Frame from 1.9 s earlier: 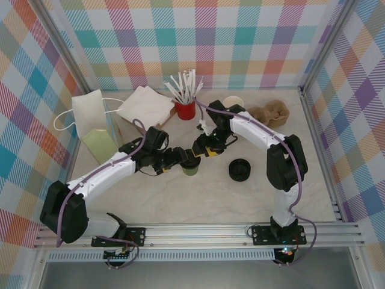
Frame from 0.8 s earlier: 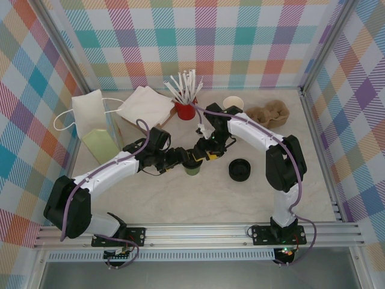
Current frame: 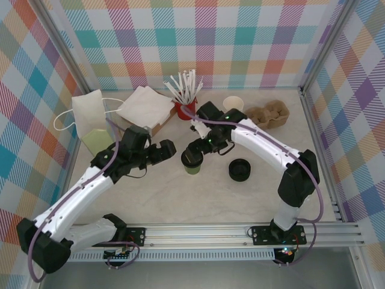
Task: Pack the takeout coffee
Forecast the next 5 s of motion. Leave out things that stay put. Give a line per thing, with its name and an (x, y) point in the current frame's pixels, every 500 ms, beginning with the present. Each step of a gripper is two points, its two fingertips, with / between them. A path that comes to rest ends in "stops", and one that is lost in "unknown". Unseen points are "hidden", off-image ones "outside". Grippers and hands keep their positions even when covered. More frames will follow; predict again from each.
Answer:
green coffee cup with black lid: (192, 163) (192, 163) (192, 163) (192, 163) (193, 162) (225, 139) (253, 138) (253, 144) stops
robot's left gripper: (154, 157)/(173, 149) (144, 169)/(163, 160) (144, 169)/(163, 160) (144, 169)/(163, 160) (144, 170)/(163, 160) (144, 170)/(163, 161) (144, 170)/(164, 161) (144, 170)/(164, 161) (144, 170)/(163, 161) (142, 159)/(163, 152) (112, 119)/(139, 114)
robot's right gripper: (192, 158)/(210, 149) (187, 165)/(203, 152) (186, 166)/(202, 153) (185, 168)/(201, 155) (187, 169)/(200, 158) (217, 145)/(233, 138) (244, 141)/(261, 139) (245, 146)/(262, 144) (244, 146)/(265, 145) (255, 134)/(277, 134) (254, 140)/(276, 142)

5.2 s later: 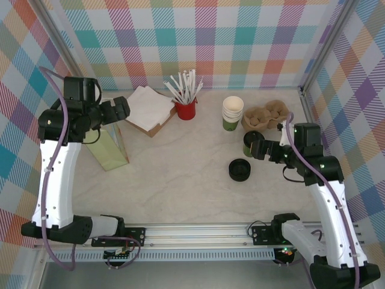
green paper bag with handles: (100, 132) (100, 132) (100, 132) (102, 132) (105, 133) (113, 134) (140, 138) (170, 145) (183, 152) stops
robot's left gripper: (96, 114)/(122, 107) (92, 113)/(113, 104) (96, 115)/(113, 108) (104, 114)/(108, 112) (105, 115)/(106, 115) (112, 119)/(112, 119) (143, 126)/(143, 126) (182, 135)/(183, 135) (188, 139)/(196, 140) (176, 133)/(196, 136) (146, 138)/(168, 139)
robot's right gripper: (254, 146)/(276, 148) (252, 150)/(272, 152) (250, 150)/(270, 153) (249, 151)/(269, 154) (249, 152)/(269, 155) (249, 152)/(268, 155) (249, 151)/(268, 155) (252, 153)/(272, 157) (256, 151)/(279, 153) (258, 135)/(281, 136) (261, 120)/(282, 119)

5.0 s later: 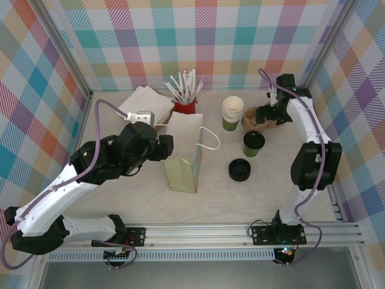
brown pulp cup carrier: (265, 116) (265, 116) (265, 116) (265, 116) (266, 116) (267, 115) (269, 111) (270, 109) (272, 106) (267, 110) (235, 116)
robot's left gripper: (146, 138)/(168, 139) (139, 139)/(163, 140) (138, 139)/(162, 139) (139, 139)/(164, 140) (139, 139)/(164, 140) (139, 139)/(164, 140) (138, 139)/(164, 140) (139, 140)/(164, 140) (138, 140)/(163, 141) (148, 148)/(172, 147) (156, 151)/(173, 150)
robot's right gripper: (261, 120)/(282, 119) (261, 115)/(277, 113) (259, 117)/(271, 115) (261, 116)/(270, 115) (263, 115)/(269, 114) (265, 115)/(271, 114) (266, 115)/(273, 114) (265, 116)/(272, 115) (270, 106)/(277, 105) (261, 110)/(267, 110) (238, 114)/(241, 114)

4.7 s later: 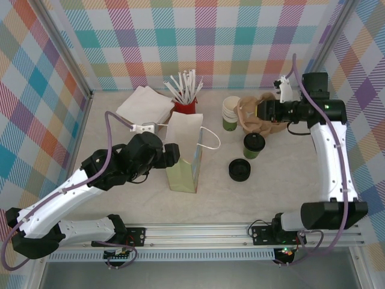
green paper bag with handles: (183, 152) (183, 152) (183, 152) (183, 152) (184, 152) (186, 152) (188, 152) (189, 151) (190, 151) stops
brown pulp cup carrier: (263, 113) (217, 119) (195, 123) (178, 128) (183, 130) (186, 134) (188, 138) (189, 138) (190, 138) (191, 139) (193, 142)
robot's left gripper: (153, 150)/(175, 149) (149, 153)/(165, 150) (154, 154)/(166, 150) (153, 157)/(165, 154) (153, 157)/(165, 154) (154, 158)/(166, 155) (154, 158)/(167, 156) (159, 160)/(172, 159) (162, 161)/(174, 162) (160, 159)/(173, 159) (157, 157)/(170, 157)
robot's right gripper: (255, 111)/(261, 111) (220, 117)/(223, 117) (183, 124)/(186, 123) (178, 128)/(182, 128) (185, 131)/(189, 129) (189, 134)/(194, 131) (191, 137)/(196, 133) (192, 137)/(197, 133) (193, 136)/(198, 132) (195, 138)/(199, 133) (197, 141)/(202, 135)

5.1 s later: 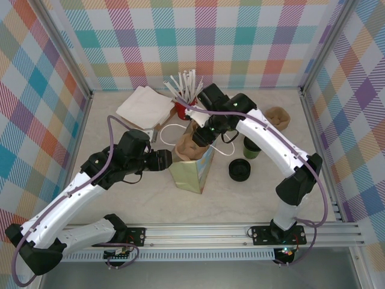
green paper bag with handles: (192, 154) (194, 156) (196, 157) (197, 158) (197, 158) (199, 160) stops
brown pulp cup carrier: (193, 142) (196, 145) (197, 148) (198, 151) (199, 151) (200, 154) (202, 157) (203, 158) (204, 160) (204, 162) (203, 164)
robot's left gripper: (156, 157)/(169, 157) (155, 154)/(169, 154) (157, 154)/(171, 154) (161, 155)/(174, 154) (158, 153)/(171, 152) (158, 152)/(171, 150) (161, 151)/(172, 150) (166, 150)/(173, 150) (169, 148)/(171, 148) (169, 146)/(171, 146) (168, 145)/(170, 144)
robot's right gripper: (197, 141)/(202, 136) (199, 143)/(203, 137) (199, 146)/(203, 141) (201, 151)/(205, 146) (202, 153)/(206, 147) (203, 154)/(207, 148) (204, 159)/(208, 154) (205, 162)/(209, 157) (206, 164)/(210, 159) (208, 168)/(212, 163) (208, 172)/(212, 166)

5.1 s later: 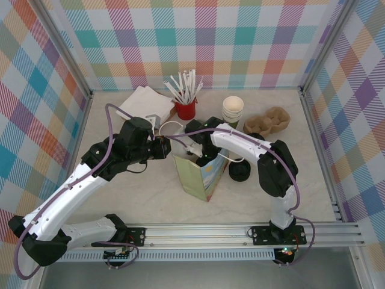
green paper bag with handles: (200, 161) (197, 161) (195, 157) (195, 156) (196, 155) (194, 155) (191, 154) (189, 153) (190, 156) (192, 158) (192, 158)
brown pulp cup carrier: (203, 164) (201, 164) (198, 162) (198, 162) (198, 162) (194, 161) (190, 159) (185, 157) (189, 161) (193, 166) (193, 166)
robot's left gripper: (168, 144)/(170, 144) (168, 144)/(169, 143) (168, 145)/(170, 144) (159, 141)/(170, 141) (164, 122)/(185, 128) (179, 117)/(194, 124) (181, 120)/(181, 120) (173, 122)/(174, 122) (167, 132)/(173, 129) (155, 115)/(176, 117) (170, 116)/(185, 126)
robot's right gripper: (208, 172)/(212, 166) (204, 172)/(212, 162) (193, 155)/(203, 142) (201, 130)/(217, 118) (219, 131)/(241, 118) (229, 138)/(253, 127) (233, 138)/(258, 129) (244, 131)/(269, 130) (243, 135)/(267, 135) (241, 137)/(265, 136) (240, 140)/(263, 137)

